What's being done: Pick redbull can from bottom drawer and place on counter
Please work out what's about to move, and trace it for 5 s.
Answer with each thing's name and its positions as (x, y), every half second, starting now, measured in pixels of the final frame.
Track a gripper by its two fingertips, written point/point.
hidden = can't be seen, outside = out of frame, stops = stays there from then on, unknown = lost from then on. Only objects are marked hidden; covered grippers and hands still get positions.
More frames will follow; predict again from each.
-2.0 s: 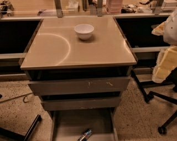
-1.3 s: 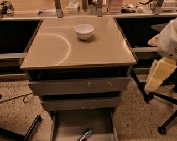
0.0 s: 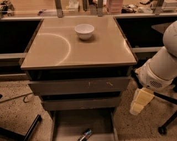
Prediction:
robot gripper: (135, 71)/(133, 113) (123, 84)/(120, 121) (116, 94)/(112, 128) (110, 104)/(107, 134) (105, 113)/(103, 140) (105, 113)/(103, 140) (105, 112)/(103, 140) (105, 116)/(104, 140) (106, 116)/(102, 140) (100, 118)/(98, 140) (95, 120)/(94, 140)

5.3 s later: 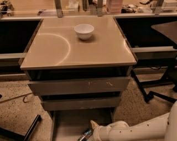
robot gripper: (91, 121)/(91, 140) (90, 125)/(89, 140) (88, 127)/(87, 140) (86, 129)/(85, 140) (86, 131)/(85, 140) (86, 131)/(85, 140) (86, 130)/(84, 140) (87, 122)/(84, 140) (87, 118)/(85, 140) (87, 117)/(84, 140) (83, 119)/(80, 140)

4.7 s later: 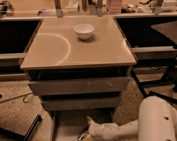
blue and silver Red Bull can: (84, 134) (84, 134) (84, 134) (84, 134) (84, 134) (84, 134) (83, 134) (83, 134) (83, 133) (84, 130) (85, 127)
robot gripper: (87, 116)/(83, 140) (80, 120)/(79, 140) (76, 124)/(77, 140) (76, 125)/(78, 140) (79, 124)/(80, 140) (83, 121)/(83, 140) (83, 121)/(83, 140) (82, 124)/(82, 140) (81, 128)/(80, 140) (82, 125)/(81, 136) (83, 122)/(82, 132)

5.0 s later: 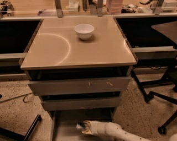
blue and silver Red Bull can: (85, 127) (82, 127) (82, 126) (79, 123) (76, 121) (74, 117) (74, 113) (75, 96) (74, 86) (74, 80) (74, 74)
robot gripper: (83, 122)/(82, 132) (80, 122)/(79, 133) (80, 121)/(79, 132) (77, 118)/(76, 129) (74, 115)/(73, 127) (72, 111)/(71, 124) (72, 106)/(71, 119) (73, 89)/(71, 102) (73, 79)/(71, 93) (72, 73)/(70, 86) (72, 66)/(69, 80)

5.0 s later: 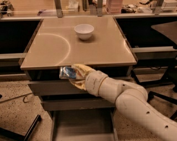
blue and silver Red Bull can: (74, 74) (76, 52) (77, 40) (74, 40) (74, 43) (75, 46) (75, 46) (75, 47) stops
robot gripper: (72, 66)/(69, 80) (74, 45)/(73, 59) (76, 32)/(75, 47) (72, 32)/(71, 46) (71, 36)/(70, 49) (72, 40)/(71, 52) (72, 40)/(71, 52) (71, 41)/(70, 52) (73, 37)/(70, 54) (76, 31)/(71, 55) (79, 22)/(75, 55)

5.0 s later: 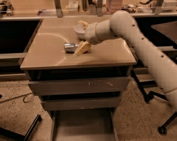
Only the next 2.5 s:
robot gripper: (79, 22)/(75, 55) (86, 7)/(76, 52) (89, 0)/(70, 54) (100, 0)/(79, 53) (110, 0)/(89, 52) (118, 0)/(95, 51)

